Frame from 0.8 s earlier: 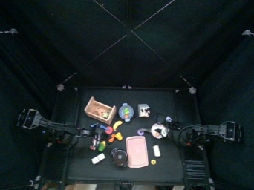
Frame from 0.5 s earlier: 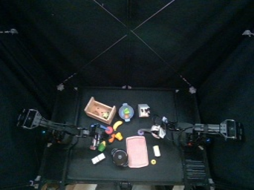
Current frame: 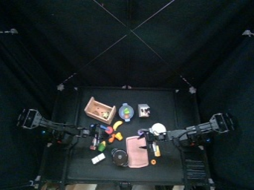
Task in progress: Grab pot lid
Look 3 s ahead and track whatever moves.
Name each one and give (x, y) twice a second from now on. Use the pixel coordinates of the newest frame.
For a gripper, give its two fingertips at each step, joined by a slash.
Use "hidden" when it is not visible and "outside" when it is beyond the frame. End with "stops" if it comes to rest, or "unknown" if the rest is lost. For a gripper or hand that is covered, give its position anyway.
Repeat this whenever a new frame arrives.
robot's right gripper: (141, 148)/(139, 139) (131, 158)/(128, 148) (124, 163)/(121, 154) (122, 163)/(120, 154) (122, 163)/(119, 154) (121, 161)/(119, 154) (120, 161)/(119, 154)

